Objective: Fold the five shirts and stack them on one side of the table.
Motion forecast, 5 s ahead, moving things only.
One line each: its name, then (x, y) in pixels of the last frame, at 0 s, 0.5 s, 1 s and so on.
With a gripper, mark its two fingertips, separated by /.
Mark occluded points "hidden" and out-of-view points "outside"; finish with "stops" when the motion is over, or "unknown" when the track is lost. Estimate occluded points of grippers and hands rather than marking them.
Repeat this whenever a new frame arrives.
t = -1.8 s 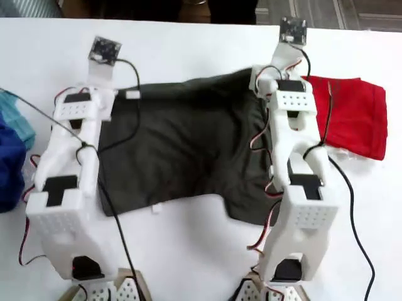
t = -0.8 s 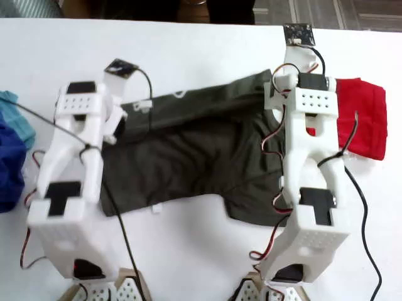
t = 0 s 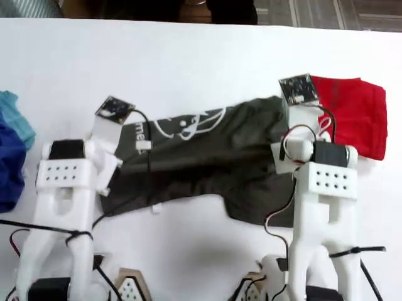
left gripper: (104, 187)/(101, 185) (105, 196)/(102, 194) (106, 205)/(103, 203) (108, 211)/(104, 209) (111, 216)/(104, 212) (115, 217)/(104, 212) (116, 207)/(100, 199) (105, 176)/(90, 170) (106, 153)/(91, 151) (95, 135)/(87, 134) (91, 124)/(86, 124)
right gripper: (290, 164)/(293, 164) (291, 171)/(294, 170) (292, 178)/(295, 177) (292, 184)/(297, 182) (293, 190)/(299, 188) (291, 190)/(301, 186) (285, 179)/(299, 174) (272, 161)/(286, 155) (256, 142)/(271, 137) (256, 137)/(270, 133) (255, 131)/(268, 127)

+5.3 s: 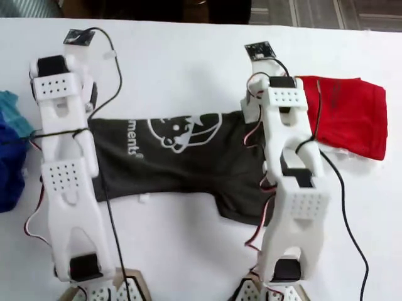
left gripper: (91, 120)/(85, 119) (96, 127)/(85, 125) (106, 179)/(92, 175) (101, 192)/(92, 189) stops
right gripper: (255, 127)/(266, 124) (268, 114)/(278, 112) (254, 100)/(268, 95) (238, 143)/(252, 136) (231, 196)/(244, 187) (222, 208)/(234, 198) (220, 209)/(232, 198) (221, 209)/(232, 199) (223, 209)/(235, 199) (225, 211)/(236, 201) (229, 217)/(237, 210)

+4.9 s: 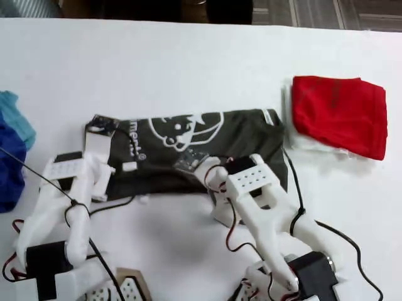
dark printed T-shirt: (193, 158) (193, 158) (192, 157) (188, 154) (186, 152) stops
right gripper: (228, 218)/(237, 209) (232, 216)/(236, 213) (245, 197)/(249, 194) (245, 164)/(249, 162) (246, 137)/(250, 134) (255, 117)/(265, 111) (238, 130)/(251, 122) (217, 138)/(230, 129) (231, 131)/(243, 123) (251, 126)/(263, 118) (257, 122)/(271, 114)

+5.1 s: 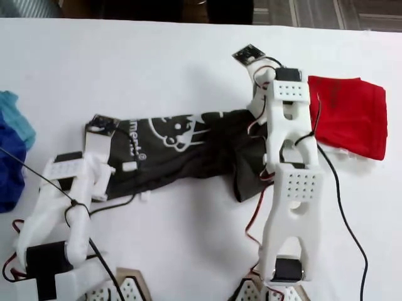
right gripper: (259, 122)/(272, 114) (257, 131)/(271, 122) (245, 170)/(259, 161) (233, 201)/(246, 191) (236, 200)/(248, 191) (247, 192)/(256, 186) (263, 169)/(267, 166) (268, 131)/(272, 129) (274, 103)/(280, 100) (267, 106)/(281, 99) (261, 132)/(275, 124)

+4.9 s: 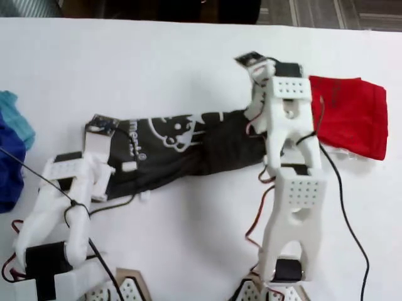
left gripper: (101, 194)/(93, 191) (101, 194)/(93, 191) (101, 194)/(93, 191) (101, 194)/(93, 191) (101, 194)/(93, 191) (101, 192)/(92, 190) (94, 177)/(79, 175) (89, 163)/(69, 163) (95, 163)/(77, 164) (93, 155)/(75, 156) (97, 161)/(84, 162)
right gripper: (258, 128)/(271, 120) (275, 147)/(288, 140) (242, 155)/(255, 147) (226, 165)/(240, 156) (228, 163)/(241, 155) (250, 176)/(262, 169) (267, 204)/(277, 199) (273, 221)/(280, 218) stops

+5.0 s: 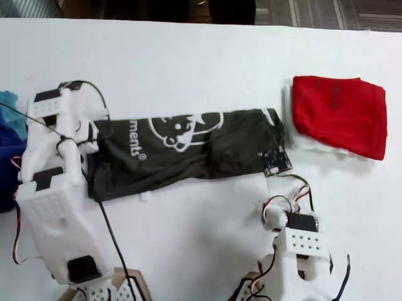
dark printed T-shirt: (183, 150) (185, 150) (166, 155) (143, 159) (159, 156) (182, 150) (193, 149) (195, 149) stops
left gripper: (97, 161)/(84, 162) (102, 161)/(98, 161) (79, 166)/(75, 167) (51, 165)/(48, 166) (103, 143)/(99, 143) (176, 136)/(172, 134) (210, 136)/(206, 133) (219, 137)/(213, 133) (231, 140)/(218, 132) (181, 110)/(164, 104) (112, 92)/(95, 90)
right gripper: (274, 221)/(280, 218) (274, 221)/(280, 218) (274, 221)/(280, 218) (274, 221)/(280, 218) (274, 218)/(281, 216) (276, 208)/(282, 207) (276, 203)/(283, 203) stops

